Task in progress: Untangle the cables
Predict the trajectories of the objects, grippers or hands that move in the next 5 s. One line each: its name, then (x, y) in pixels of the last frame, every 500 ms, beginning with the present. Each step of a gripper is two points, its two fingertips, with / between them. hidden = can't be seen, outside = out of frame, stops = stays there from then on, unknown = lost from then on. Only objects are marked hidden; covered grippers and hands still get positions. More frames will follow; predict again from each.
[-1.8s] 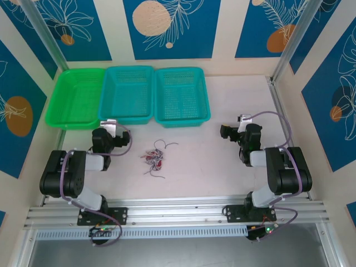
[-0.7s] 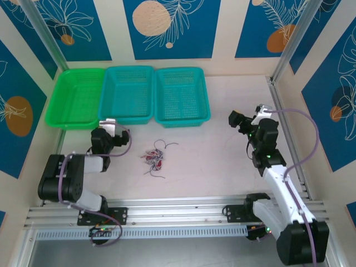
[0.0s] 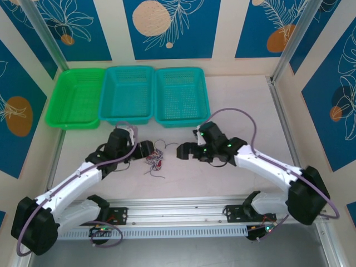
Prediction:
dark cable: (155, 159) (155, 159) (154, 160) (153, 161) (168, 159) (174, 162) (175, 162) (170, 160) (169, 146) (158, 140) (144, 138)
dark cable: (154, 157) (154, 158) (154, 158) (153, 158) (183, 156) (192, 160) (193, 164) (217, 163) (212, 148) (219, 147) (231, 150)
dark cable: (154, 159) (153, 159) (153, 159) (152, 159) (182, 156) (190, 159) (192, 162) (217, 162) (212, 147) (219, 145) (231, 148)
white cable: (155, 159) (154, 159) (154, 159) (154, 159) (184, 156) (191, 159) (192, 163) (216, 161) (211, 145) (219, 143) (232, 146)
white cable: (155, 160) (155, 160) (155, 161) (154, 161) (184, 158) (191, 160) (192, 164) (217, 162) (212, 146) (219, 145) (232, 148)
red cable: (155, 160) (155, 160) (155, 160) (154, 160) (182, 156) (190, 160) (191, 164) (216, 162) (211, 149) (218, 147) (230, 149)
robot's left gripper: (142, 149)/(152, 146) (145, 175)/(150, 174) (150, 174)/(154, 173) (150, 174)/(150, 174) (134, 166)/(134, 166) (132, 164)/(132, 164) (134, 162)/(134, 162) (115, 163)/(115, 163) (128, 156)/(139, 155) (174, 138)/(187, 152) (159, 133)/(159, 133)
robot's right gripper: (179, 154)/(195, 155) (165, 155)/(180, 157) (153, 154)/(168, 155) (153, 156)/(162, 157) (187, 156)/(191, 157) (211, 155)/(221, 160) (181, 152)/(197, 153) (229, 155)/(230, 155) (215, 138)/(216, 138) (200, 131)/(200, 131) (230, 132)/(230, 132)

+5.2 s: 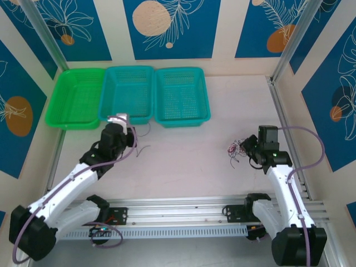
dark cable: (138, 137) (109, 117) (81, 91) (78, 105) (77, 111) stops
dark cable: (236, 151) (227, 153) (224, 152) (223, 153) (219, 152) (212, 149) (206, 146) (199, 142) (199, 150) (189, 155) (184, 159)
dark cable: (236, 150) (228, 151) (224, 150) (223, 152) (220, 151) (213, 147) (206, 144) (199, 140) (214, 153) (222, 158) (220, 157)
white cable: (237, 147) (229, 149) (225, 148) (224, 149) (220, 148) (213, 145) (206, 141) (199, 137) (217, 152) (228, 157) (226, 155)
white cable: (237, 149) (229, 150) (225, 149) (224, 150) (220, 149) (214, 146) (207, 143) (200, 139) (219, 153) (230, 158) (227, 156)
red cable: (235, 150) (228, 151) (224, 151) (223, 152) (219, 151) (212, 148) (205, 144) (198, 141) (217, 153) (227, 159) (225, 158)
robot's left gripper: (133, 128)/(133, 128) (100, 77)/(101, 77) (70, 56)/(70, 56) (64, 95)/(76, 89) (87, 85)/(99, 75) (165, 130)/(176, 135) (192, 155)/(200, 166) (196, 151)/(196, 151) (162, 147)/(162, 147) (136, 154)/(136, 154) (124, 158)/(125, 158)
robot's right gripper: (245, 144)/(246, 144) (234, 146)/(234, 146) (229, 145)/(230, 145) (228, 146)/(228, 147) (225, 145)/(225, 145) (210, 139)/(210, 139) (200, 134)/(200, 135) (200, 135)/(200, 135) (224, 151)/(225, 151) (234, 156)/(235, 157) (239, 153)/(240, 154)

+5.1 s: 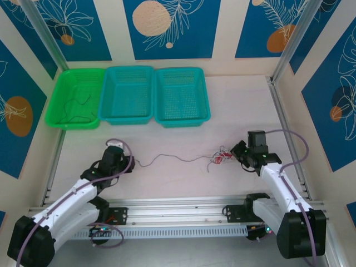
dark cable: (184, 159) (181, 146) (179, 149) (174, 144) (155, 136) (129, 124) (103, 111) (76, 98) (81, 103) stops
dark cable: (219, 157) (207, 145) (200, 148) (218, 149) (235, 148) (240, 147) (241, 147) (242, 146) (239, 146) (219, 145) (206, 145)
white cable: (225, 155) (214, 139) (206, 140) (225, 148) (245, 151) (249, 150) (249, 149) (250, 148) (248, 145) (229, 142) (216, 139)
white cable: (226, 156) (214, 141) (207, 141) (228, 150) (247, 153) (251, 152) (252, 151) (253, 150) (250, 147) (231, 144) (218, 141)
red cable: (224, 157) (212, 145) (204, 147) (223, 153) (242, 154) (247, 153) (248, 152) (248, 151) (246, 150) (226, 147) (213, 146)
robot's left gripper: (124, 160)/(131, 159) (159, 144)/(169, 156) (183, 145)/(186, 149) (144, 132)/(144, 132) (113, 128)/(113, 128) (78, 76)/(78, 76) (44, 39)/(44, 39) (48, 48)/(48, 48) (53, 70)/(69, 63) (96, 60)/(113, 59) (178, 129)/(185, 147)
robot's right gripper: (234, 150)/(235, 151) (222, 134)/(222, 134) (209, 136)/(209, 136) (241, 150)/(241, 151) (259, 155)/(259, 155) (261, 159)/(261, 159) (263, 149)/(263, 150) (262, 151)/(262, 151) (259, 149)/(259, 149) (235, 139)/(235, 140) (218, 138)/(218, 138)

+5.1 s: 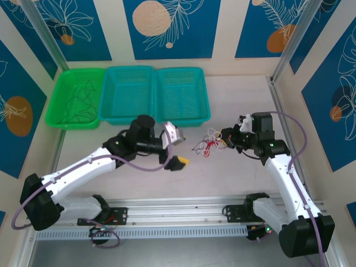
dark cable: (204, 145) (200, 144) (176, 134) (152, 125) (164, 135) (164, 138) (165, 142) (133, 123) (101, 103) (83, 96) (85, 108)
white cable: (213, 139) (210, 137) (201, 135) (192, 132) (174, 141) (173, 142) (173, 144) (187, 148) (201, 153) (209, 155) (210, 156)
white cable: (215, 141) (213, 140) (225, 141) (236, 142) (203, 160) (202, 161) (202, 162) (203, 163) stops
red cable: (210, 146) (207, 145) (230, 147) (253, 149) (208, 164) stops
robot's left gripper: (184, 139)/(188, 160) (194, 143)/(194, 145) (180, 135)/(180, 135) (142, 117)/(142, 117) (157, 127)/(157, 127) (159, 128)/(159, 128) (156, 127)/(156, 127) (128, 118)/(128, 118) (94, 90)/(94, 90) (58, 77)/(58, 77) (61, 91)/(76, 85)
robot's right gripper: (217, 135)/(217, 136) (214, 133)/(214, 134) (233, 137)/(233, 138) (265, 147)/(265, 147) (223, 140)/(233, 149) (170, 152)/(179, 146) (170, 147)/(170, 147) (216, 144)/(216, 144) (222, 145)/(222, 145) (223, 146)/(223, 146) (223, 148)/(223, 148)

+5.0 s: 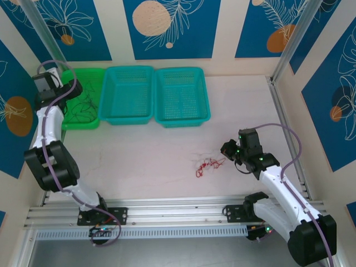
white cable: (210, 156) (200, 150) (190, 148) (188, 147) (186, 145) (168, 131) (141, 118) (128, 102) (117, 78) (130, 92) (131, 95)
white cable: (206, 164) (206, 164) (206, 164) (206, 163) (203, 160) (200, 154) (207, 155) (216, 156) (221, 156) (222, 153) (220, 149)
red cable: (209, 165) (209, 165) (209, 165) (208, 165) (206, 165) (198, 159) (196, 155) (204, 158) (211, 160) stops
robot's left gripper: (61, 91)/(76, 85) (119, 93)/(132, 97) (173, 139)/(180, 152) (182, 140)/(182, 140) (181, 136)/(181, 136) (165, 126)/(165, 126) (125, 119)/(125, 119) (103, 97)/(103, 97) (99, 65)/(99, 65) (112, 74)/(122, 73) (118, 70)/(129, 71)
robot's right gripper: (223, 148)/(223, 148) (203, 137)/(203, 137) (183, 133)/(183, 133) (183, 135)/(184, 136) (189, 151)/(200, 150) (199, 152)/(200, 152) (229, 152)/(229, 152) (244, 153)/(244, 153) (238, 150)/(238, 150) (236, 146)/(236, 146) (225, 139)/(225, 139)

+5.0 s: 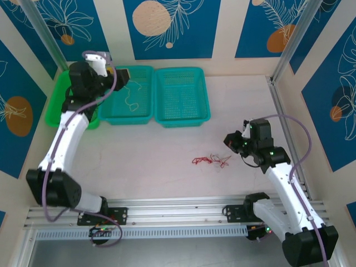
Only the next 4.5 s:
white cable: (220, 149) (217, 132) (212, 133) (206, 134) (200, 134) (196, 129) (160, 113) (133, 93) (124, 91) (130, 98)
red cable: (211, 161) (212, 162) (206, 159) (200, 156) (195, 154) (198, 153) (205, 152) stops
robot's left gripper: (117, 70)/(128, 71) (182, 122)/(187, 132) (209, 142)/(211, 148) (205, 132)/(205, 132) (202, 126)/(202, 126) (196, 121)/(196, 121) (142, 97)/(142, 97) (118, 80)/(118, 80) (116, 78)/(117, 77) (113, 81)/(124, 78)
robot's right gripper: (225, 139)/(225, 140) (211, 126)/(211, 126) (204, 126)/(204, 126) (217, 131)/(222, 133) (200, 155)/(211, 155) (197, 141)/(204, 142) (222, 148)/(226, 151) (224, 132)/(234, 139) (224, 136)/(235, 143) (223, 137)/(233, 145)

